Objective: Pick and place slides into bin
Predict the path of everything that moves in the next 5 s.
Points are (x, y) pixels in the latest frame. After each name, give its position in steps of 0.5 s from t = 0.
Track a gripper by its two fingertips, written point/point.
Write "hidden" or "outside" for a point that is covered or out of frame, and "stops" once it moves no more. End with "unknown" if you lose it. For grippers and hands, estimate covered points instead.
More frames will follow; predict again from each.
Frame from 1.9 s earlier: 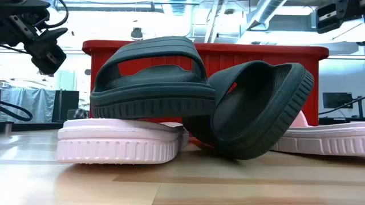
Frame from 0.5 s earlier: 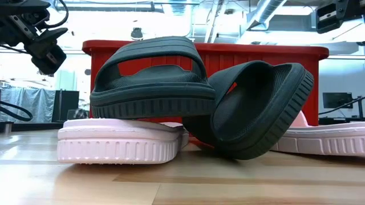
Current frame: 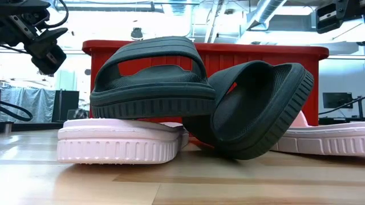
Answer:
robot's left gripper: (65, 31)/(48, 9) (65, 31)/(48, 9) (65, 31)/(48, 9) (68, 32)/(53, 10) outside outside outside (170, 15)/(168, 9) (159, 50)/(157, 50) (158, 67)/(155, 69) (159, 80)/(156, 83)

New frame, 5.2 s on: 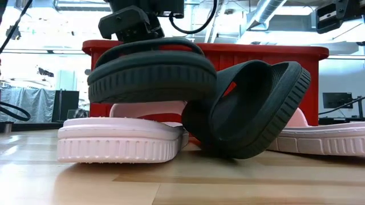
black slide sandal: (152, 73) (160, 65) (155, 76) (164, 62) (155, 50) (155, 21) (154, 3) (153, 0) (150, 1) (149, 13) (148, 29)
robot's left gripper: (159, 81)/(155, 84) (152, 84)/(152, 84) (164, 52)/(164, 52) (165, 6)/(165, 6) outside outside outside outside outside outside outside

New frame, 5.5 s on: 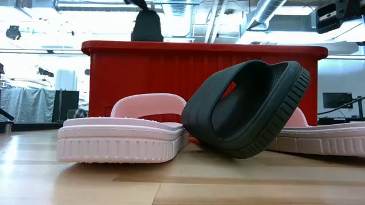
robot's left gripper: (147, 11)/(147, 11) (145, 32)/(145, 32) (149, 42)/(149, 42) (152, 22)/(152, 22) outside outside outside outside outside outside outside

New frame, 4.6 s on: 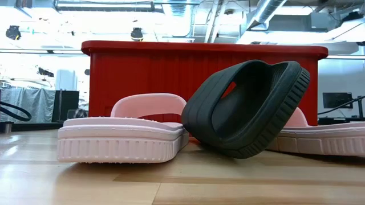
black slide sandal: (247, 108) (247, 108) (247, 108) (247, 108) (248, 109) (249, 111) (248, 116) (248, 116) (245, 115) (242, 113) (237, 100)
pink slide sandal: (125, 133) (125, 133) (125, 133) (125, 133) (125, 133) (125, 133) (124, 132) (124, 132) (120, 132) (116, 133) (114, 133)
robot's right gripper: outside outside outside outside (288, 14)/(316, 61) (268, 68)/(302, 112) (280, 76)/(312, 118) (272, 80)/(303, 119) (265, 84)/(295, 124) (249, 139)/(276, 172) (265, 134)/(269, 141)

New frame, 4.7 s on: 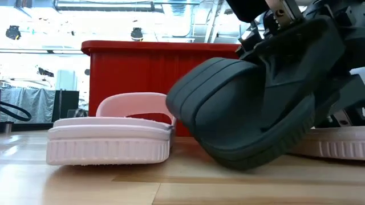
black slide sandal: (241, 112) (234, 92) (230, 63) (242, 15) (249, 0) (255, 0) stops
robot's right gripper: (261, 143)/(266, 149) (262, 123)/(266, 130) (248, 104)/(251, 109) (263, 26)/(264, 29) (259, 7)/(259, 10) (266, 5)/(265, 8) (267, 11)/(267, 14) (266, 11)/(266, 13) stops

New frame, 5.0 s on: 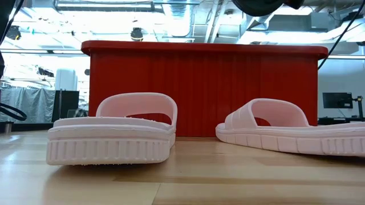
black slide sandal: (257, 0) (228, 6) (199, 11) (170, 17) (170, 43) (170, 65) (169, 68) hidden hidden hidden hidden
robot's left gripper: outside outside outside outside (165, 18)/(166, 17) (168, 45)/(169, 44) (167, 48)/(168, 47) (171, 54)/(172, 53) (170, 62)/(170, 61) (168, 73)/(168, 72) (168, 76)/(169, 75)
robot's right gripper: (265, 9)/(265, 12) (276, 3)/(271, 22) (279, 19)/(282, 31) outside/(277, 1) outside outside (255, 11)/(257, 14) (255, 10)/(257, 13) (256, 12)/(258, 15) stops

